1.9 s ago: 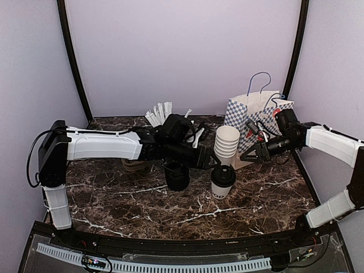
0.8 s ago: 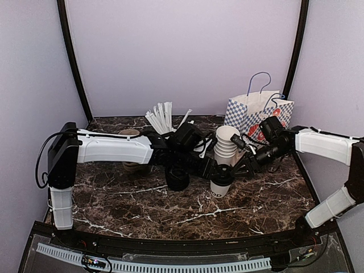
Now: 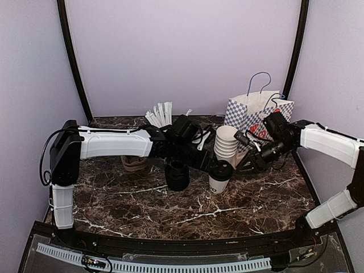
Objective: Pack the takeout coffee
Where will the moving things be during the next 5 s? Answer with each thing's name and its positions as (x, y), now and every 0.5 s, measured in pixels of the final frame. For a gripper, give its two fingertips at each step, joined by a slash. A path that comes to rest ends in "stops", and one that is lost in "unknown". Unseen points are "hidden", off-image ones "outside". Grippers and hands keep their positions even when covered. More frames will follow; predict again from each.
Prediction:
robot's left gripper: (208, 164)/(219, 168) (213, 158)/(226, 160) (216, 166)/(225, 167) (217, 166)/(224, 167) (216, 166)/(223, 167) (215, 166)/(223, 167) (213, 168)/(220, 169) (211, 167)/(221, 169) (205, 148)/(217, 155) (215, 154)/(232, 169) (212, 163)/(229, 176)
robot's right gripper: (237, 172)/(238, 168) (237, 166)/(240, 163) (235, 170)/(238, 167) (233, 171)/(236, 169) (232, 171)/(234, 169) (232, 171)/(234, 169) (235, 176)/(237, 174) (239, 169)/(242, 164) (243, 155)/(247, 146) (254, 137)/(263, 125) (254, 147)/(263, 137)

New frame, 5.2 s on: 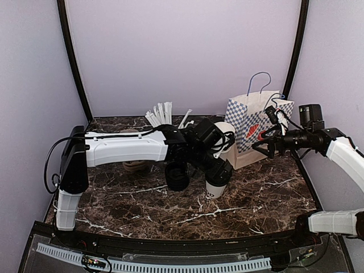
white coffee cup with black lid: (217, 181) (217, 181) (217, 180) (214, 172) (151, 139) (117, 135) (105, 143) (93, 151) stops
robot's left gripper: (213, 163)/(230, 177) (213, 166)/(229, 181) (213, 166)/(227, 179) (209, 155)/(224, 168) (137, 116)/(155, 124) (81, 130)/(97, 130) (81, 142)/(96, 141) (81, 143)/(99, 140) (75, 126)/(94, 122) (110, 125)/(122, 123) (122, 155)/(132, 153)

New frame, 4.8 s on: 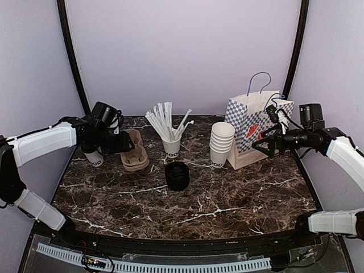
brown pulp cup carrier: (133, 149) (133, 149) (133, 149) (133, 149) (134, 148) (131, 134) (131, 123) (140, 191) (140, 210) stops
robot's left gripper: (124, 148)/(133, 146) (120, 153)/(130, 151) (117, 148)/(125, 145) (121, 152)/(125, 150) (125, 150)/(125, 150) (122, 132)/(123, 132) (120, 127)/(120, 126) (127, 196)/(128, 195) (122, 180)/(135, 180) (120, 169)/(134, 170) (121, 169)/(135, 169)
robot's right gripper: (254, 145)/(262, 135) (253, 145)/(262, 135) (253, 145)/(262, 135) (253, 145)/(262, 135) (254, 145)/(262, 135) (256, 134)/(265, 124) (260, 107)/(270, 98) (257, 105)/(268, 98) (237, 119)/(246, 107) (223, 134)/(229, 122) (221, 129)/(228, 117)

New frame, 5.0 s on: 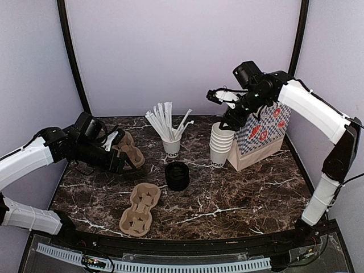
stack of white paper cups: (221, 144) (221, 144) (218, 137) (208, 123) stops
robot's left gripper: (121, 169)/(135, 170) (122, 169)/(135, 170) (122, 169)/(135, 169) (123, 168)/(136, 169) (123, 168)/(136, 168) (126, 151)/(139, 152) (133, 145)/(144, 146) (133, 147)/(144, 147) (135, 147)/(146, 148) (144, 141)/(154, 141) (147, 142)/(157, 143)
robot's right gripper: (221, 129)/(227, 116) (218, 139)/(223, 129) (217, 136)/(217, 136) (205, 119)/(206, 119) (203, 120)/(207, 113) (234, 82)/(242, 73) (275, 86)/(285, 79) (264, 96)/(272, 89) (268, 104)/(274, 97) (280, 106)/(286, 98) (268, 99)/(274, 92)

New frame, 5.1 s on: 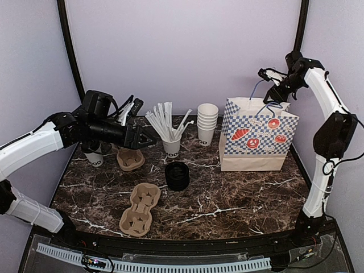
brown pulp cup carrier: (140, 210) (140, 210) (140, 210) (140, 210) (140, 210) (140, 210) (140, 210) (140, 210) (141, 210) (142, 209) (151, 168)
blue checkered paper bag: (257, 135) (254, 132) (254, 135) (257, 144) (257, 144) (257, 144) (257, 144) (257, 143) (257, 143) (257, 143) (257, 148)
robot's left gripper: (147, 140)/(156, 142) (146, 140)/(155, 141) (140, 147)/(151, 149) (133, 161)/(147, 164) (95, 131)/(111, 130) (87, 140)/(104, 136) (118, 138)/(130, 137) (131, 199)/(142, 203) (135, 208)/(146, 213) (140, 206)/(147, 209) (148, 166)/(155, 168)
robot's right gripper: (265, 102)/(271, 96) (268, 104)/(269, 104) (280, 107)/(280, 106) (280, 119)/(280, 118) (279, 117)/(280, 116) (281, 120)/(281, 119) (280, 119)/(280, 119) (279, 120)/(279, 120) (278, 120)/(279, 119) (278, 120)/(278, 119) (281, 122)/(281, 122)

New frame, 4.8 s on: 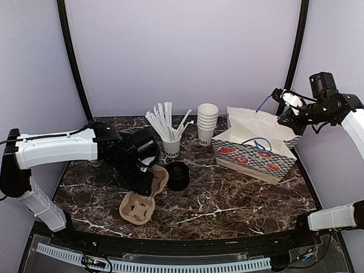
brown pulp cup carrier: (144, 194) (165, 114) (226, 92) (258, 125) (252, 140) (257, 133) (267, 120) (253, 105) (237, 94) (225, 92) (219, 92)
blue checkered paper bag: (257, 144) (257, 155) (249, 169) (241, 182) (250, 180) (258, 175) (275, 156) (268, 159) (259, 163) (256, 169) (256, 173)
robot's left gripper: (143, 192)/(150, 194) (165, 112)/(171, 114) (225, 91)/(229, 93) (261, 130)/(264, 136) (249, 144)/(251, 151) (255, 136)/(258, 143) (267, 121)/(269, 128) (259, 120)/(261, 127) (231, 83)/(234, 90) (225, 97)/(228, 103) (214, 91)/(218, 97)
robot's right gripper: (279, 121)/(279, 121) (279, 127)/(280, 126) (273, 137)/(273, 137) (261, 147)/(261, 146) (263, 142)/(264, 130) (267, 136)/(270, 122) (273, 121)/(277, 110) (274, 118)/(274, 118) (265, 124)/(265, 124) (264, 121)/(263, 121) (252, 129)/(251, 128)

